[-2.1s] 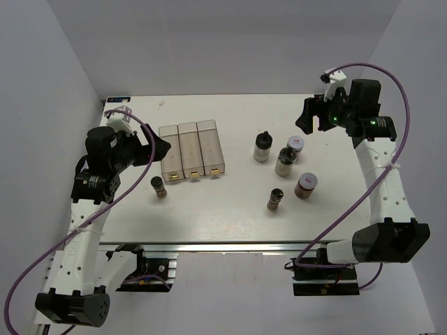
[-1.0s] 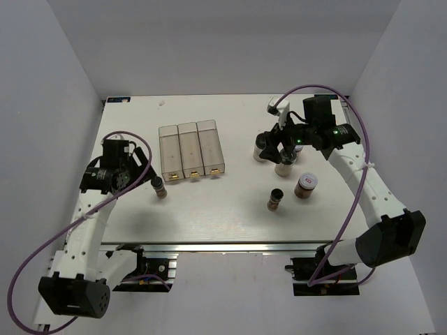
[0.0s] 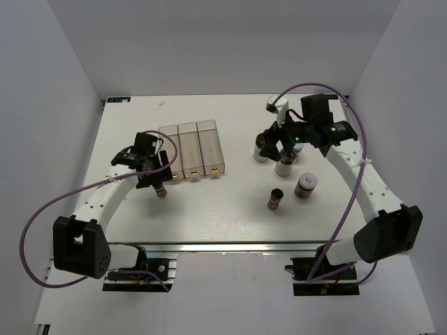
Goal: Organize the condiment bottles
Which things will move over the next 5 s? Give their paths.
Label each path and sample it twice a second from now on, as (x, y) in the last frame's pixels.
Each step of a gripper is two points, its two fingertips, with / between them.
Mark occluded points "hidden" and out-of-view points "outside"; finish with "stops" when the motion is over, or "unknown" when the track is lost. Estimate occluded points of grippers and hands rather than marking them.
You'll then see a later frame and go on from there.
small dark-capped spice bottle: (159, 187) (159, 187) (158, 187) (159, 179) (165, 154) (170, 133) (169, 137) (168, 140) stops
robot's left gripper: (149, 184)/(168, 179) (149, 187)/(165, 183) (151, 185)/(163, 183) (149, 179)/(161, 176) (156, 148)/(167, 146) (163, 132)/(174, 130) (160, 135)/(170, 133) (162, 138)/(172, 136) (160, 138)/(175, 136) (157, 132)/(176, 129) (148, 143)/(171, 138)
robot's right gripper: (260, 153)/(272, 137) (260, 153)/(272, 137) (260, 152)/(273, 137) (260, 152)/(273, 137) (260, 152)/(271, 138) (260, 151)/(271, 138) (260, 152)/(271, 137) (260, 152)/(271, 138) (260, 153)/(272, 138) (260, 158)/(270, 140) (270, 200)/(267, 177)

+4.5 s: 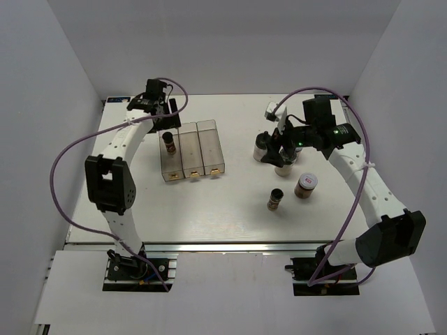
small dark-capped spice bottle: (275, 200) (275, 200) (275, 200) (275, 200) (275, 200) (255, 185) (208, 167) (177, 153) (169, 155) (171, 158) (174, 161)
robot's left gripper: (156, 131)/(176, 127) (148, 145)/(171, 140) (146, 165)/(168, 160) (146, 166)/(168, 161) (144, 167)/(167, 161) (141, 167)/(164, 160) (131, 169)/(155, 160) (129, 174)/(152, 164) (126, 178)/(149, 167) (125, 181)/(148, 170) (124, 182)/(147, 172)
robot's right gripper: (260, 159)/(269, 140) (271, 202)/(267, 179) (275, 206)/(272, 185) (274, 200)/(274, 181) (274, 198)/(274, 187) (259, 182)/(259, 172) (203, 157)/(206, 147) (171, 152)/(175, 143) (166, 151)/(170, 141) (167, 157)/(171, 147) (170, 162)/(173, 153)

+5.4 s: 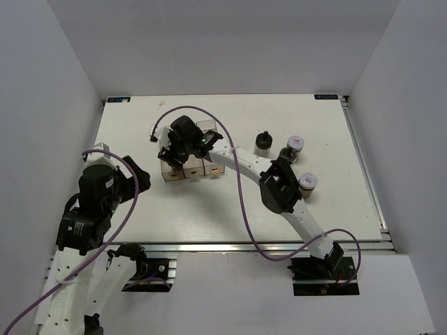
white bottle with black nozzle cap: (263, 147) (263, 147) (263, 147) (263, 147) (263, 147) (263, 147) (263, 147) (258, 138) (247, 119) (207, 110) (190, 127)
robot's left gripper: (124, 184)/(147, 174) (127, 182)/(150, 172) (152, 163)/(171, 158) (205, 146)/(225, 145) (240, 145)/(260, 150) (251, 144)/(271, 151) (254, 139)/(272, 145) (255, 139)/(270, 144) (247, 114)/(264, 118) (195, 104)/(212, 104) (179, 122)/(195, 121)
robot's right gripper: (169, 165)/(174, 150) (169, 168)/(175, 149) (187, 143)/(196, 123) (260, 115)/(277, 105) (289, 124)/(307, 119) (293, 128)/(311, 124) (292, 132)/(309, 128) (292, 138)/(309, 133) (293, 139)/(311, 134) (293, 142)/(311, 137) (293, 144)/(310, 137)

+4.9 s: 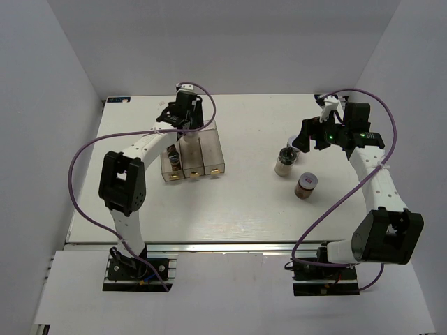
white bottle with black nozzle cap: (191, 127) (189, 128) (189, 134) (189, 137) stops
beige shaker with glossy black cap: (285, 161) (285, 161) (285, 161) (285, 161) (285, 161) (285, 161) (285, 161) (280, 160) (267, 153) (263, 151) (262, 149)
robot's left gripper: (181, 123)/(197, 122) (179, 123)/(195, 122) (181, 128)/(196, 127) (180, 131)/(198, 130) (182, 120)/(201, 119) (175, 102)/(198, 101) (153, 133)/(178, 129) (149, 141)/(173, 134) (147, 145)/(171, 138) (147, 148)/(171, 141) (148, 150)/(171, 143)
robot's right gripper: (293, 143)/(311, 137) (292, 144)/(310, 138) (291, 146)/(308, 139) (290, 147)/(307, 140) (291, 153)/(307, 143) (283, 162)/(298, 150) (282, 167)/(298, 158) (277, 164)/(289, 157) (279, 160)/(279, 160) (264, 163)/(277, 151) (254, 152)/(267, 141)

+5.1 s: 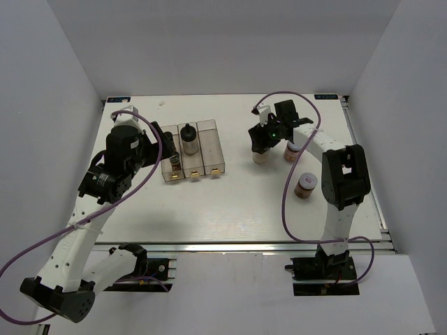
beige shaker with glossy black cap: (261, 149) (263, 150) (245, 142) (206, 142) (191, 150) (192, 153) (193, 157) stops
robot's left gripper: (148, 150)/(171, 143) (148, 150)/(171, 142) (148, 148)/(172, 141) (141, 149)/(164, 143) (134, 157)/(157, 151) (134, 159)/(158, 152) (135, 161)/(158, 154) (138, 158)/(161, 151) (161, 146)/(182, 142) (180, 144)/(199, 142) (178, 146)/(197, 144)
robot's right gripper: (253, 150)/(267, 139) (255, 149)/(265, 140) (240, 144)/(250, 134) (196, 142)/(204, 129) (184, 152)/(191, 140) (183, 154)/(191, 142) (185, 162)/(193, 147) (186, 151)/(195, 133) (242, 120)/(258, 107) (287, 132)/(306, 126) (287, 145)/(305, 139)

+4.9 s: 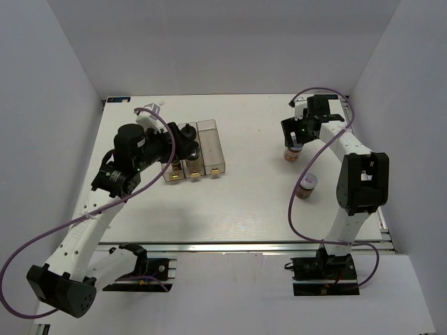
sauce jar with white lid: (294, 149) (294, 149) (292, 150) (276, 150) (234, 132) (212, 141) (209, 143) stops
robot's left gripper: (179, 146)/(197, 144) (177, 148)/(196, 145) (176, 149)/(194, 145) (174, 150)/(193, 147) (166, 155)/(186, 152) (157, 161)/(178, 158) (159, 162)/(179, 159) (164, 159)/(184, 156) (178, 152)/(196, 150) (182, 152)/(201, 151) (177, 153)/(196, 153)
robot's right gripper: (287, 145)/(305, 138) (289, 146)/(304, 141) (289, 149)/(303, 144) (270, 153)/(282, 145) (226, 130)/(237, 119) (208, 143)/(218, 134) (204, 146)/(213, 136) (202, 141)/(214, 127) (262, 121)/(275, 108) (290, 176)/(306, 164) (296, 181)/(312, 169)

